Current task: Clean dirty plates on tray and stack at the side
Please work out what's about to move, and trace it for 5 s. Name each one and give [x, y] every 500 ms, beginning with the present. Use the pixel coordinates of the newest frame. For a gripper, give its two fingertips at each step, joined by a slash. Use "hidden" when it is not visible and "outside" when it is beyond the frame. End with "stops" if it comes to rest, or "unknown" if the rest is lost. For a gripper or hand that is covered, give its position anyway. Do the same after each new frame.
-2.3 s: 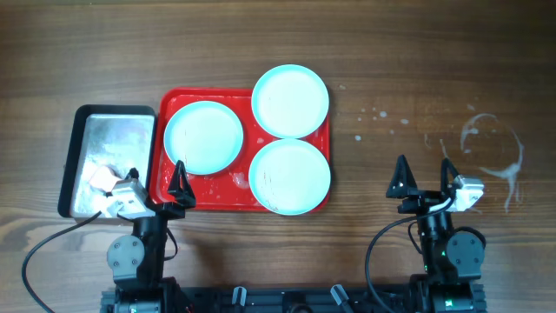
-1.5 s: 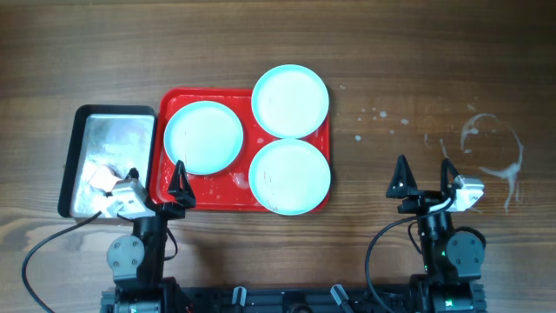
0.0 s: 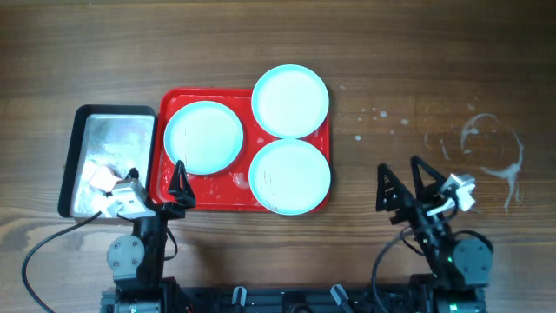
pink sponge: [113, 184] [113, 184] [113, 184] [113, 184] [113, 184] [113, 184] [113, 184] [113, 185] [115, 185] [120, 186] [124, 187]
robot's left gripper: [136, 169]/[178, 163] [136, 170]/[178, 163] [136, 170]/[178, 163] [134, 169]/[176, 160] [137, 114]/[178, 91] [94, 173]/[124, 135] [98, 189]/[120, 155] [107, 188]/[123, 164] [103, 189]/[118, 167] [113, 191]/[123, 177] [122, 185]/[122, 184]
robot's right gripper: [381, 164]/[412, 157] [378, 164]/[413, 143] [389, 104]/[434, 107] [365, 89]/[403, 99] stops

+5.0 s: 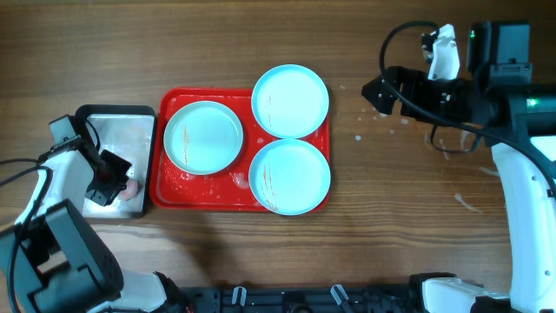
light blue plate: [203, 137] [203, 137] [203, 137] [203, 137] [203, 137] [203, 137] [200, 144] [197, 150] stops
pink sponge: [123, 187] [117, 182] [116, 182] [116, 183] [116, 183] [116, 183] [119, 180] [127, 174] [159, 151] [183, 145] [188, 151]
robot's left gripper: [121, 184]/[122, 184] [110, 177]/[110, 177] [109, 178]/[109, 178] [109, 178]/[109, 178] [108, 179]/[108, 179] [108, 179]/[108, 179] [109, 181]/[109, 181] [114, 164]/[114, 164] [140, 146]/[141, 146] [190, 141]/[190, 141] [189, 132]/[189, 132]
robot's right gripper: [364, 91]/[402, 99] [285, 94]/[320, 92] [237, 122]/[250, 122] [231, 137]/[251, 137] [231, 132]/[249, 132] [232, 137]/[245, 137] [234, 140]/[234, 140] [235, 149]/[236, 149] stops

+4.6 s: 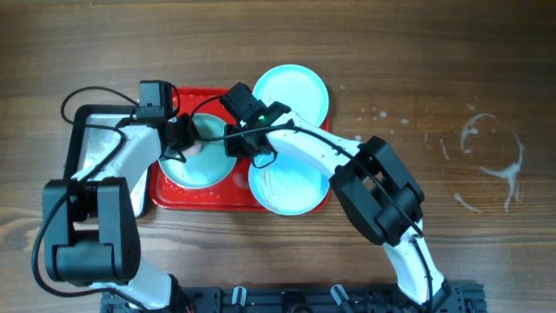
light blue plate: [198, 150] [198, 155] [198, 158] [202, 144] [201, 144] [195, 163] [196, 166] [200, 149] [202, 134] [199, 135] [198, 136]
pink sponge: [189, 145] [188, 153] [186, 167] [185, 161] [192, 136] [182, 161] [178, 187] [183, 162] [185, 139] [177, 140] [178, 135]
robot's left gripper: [189, 137]/[189, 137] [187, 137]/[187, 137] [184, 173]/[184, 172] [185, 158]/[185, 158] [192, 128]/[192, 128] [185, 155]/[185, 155] [181, 186]/[182, 186] [177, 145]/[177, 145] [191, 127]/[191, 127] [196, 147]/[196, 147] [161, 127]/[161, 127]

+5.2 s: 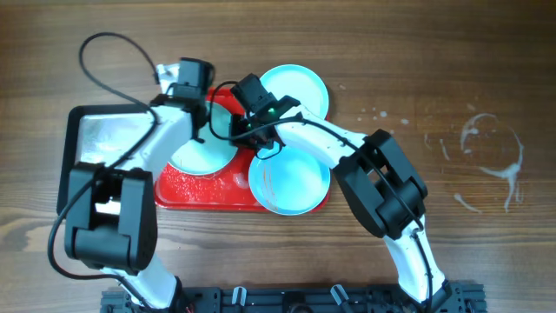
light blue plate: [200, 138] [202, 140] [201, 155] [200, 145] [199, 143] stops
pink sponge: [191, 123] [191, 137] [184, 172] [180, 162] [180, 158] [182, 155] [184, 152] [204, 138] [211, 143] [213, 154] [204, 155]
robot's left gripper: [174, 110]/[174, 110] [181, 138]/[181, 138] [182, 171]/[182, 171] [177, 162]/[177, 162] [181, 152]/[181, 152] [220, 162]/[220, 162] [184, 145]/[184, 145] [193, 128]/[193, 128] [204, 136]/[204, 136] [186, 143]/[186, 143] [205, 158]/[205, 158]

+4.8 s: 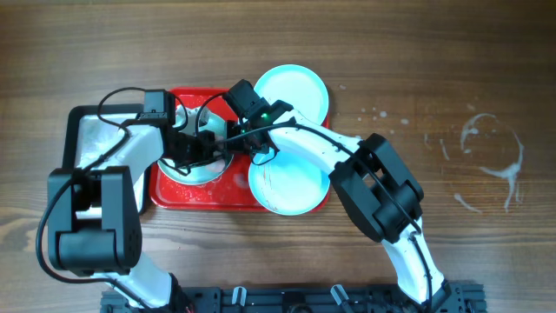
light blue plate: [195, 147] [195, 141] [194, 144] [193, 151] [194, 145] [193, 154] [193, 148] [194, 145] [201, 150] [249, 98] [289, 50]
pink sponge: [215, 160] [189, 147] [175, 150] [170, 165] [181, 141] [194, 154] [187, 146] [184, 141] [169, 144] [151, 148] [152, 153]
robot's left gripper: [223, 156]/[223, 156] [163, 157]/[164, 157] [200, 128]/[200, 128] [180, 155]/[180, 155] [176, 127]/[176, 127] [210, 139]/[210, 139] [162, 160]/[163, 159] [199, 121]/[199, 121] [163, 136]/[163, 135] [149, 139]/[149, 139] [150, 143]/[151, 143]
robot's right gripper: [232, 147]/[232, 147] [230, 149]/[230, 149] [231, 148]/[231, 148] [229, 150]/[230, 150] [231, 148]/[231, 148] [231, 149]/[231, 149] [229, 151]/[229, 151] [230, 148]/[231, 148] [231, 149]/[231, 149] [288, 96]/[288, 96] [342, 64]/[342, 64]

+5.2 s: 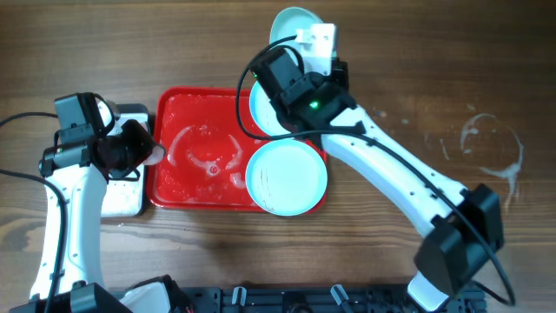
light blue plate: [297, 42] [289, 56] [303, 57] [323, 55] [387, 70] [462, 124] [484, 147] [487, 149] stops
robot's right gripper: [337, 59]/[337, 59] [305, 61]/[305, 61] [297, 71]/[297, 70] [340, 54]/[341, 54] [429, 89]/[429, 89] [486, 168]/[487, 168] [508, 163]/[514, 195] [471, 90]/[496, 119] [359, 94]/[390, 108] [355, 100]/[386, 114] [340, 96]/[369, 107]

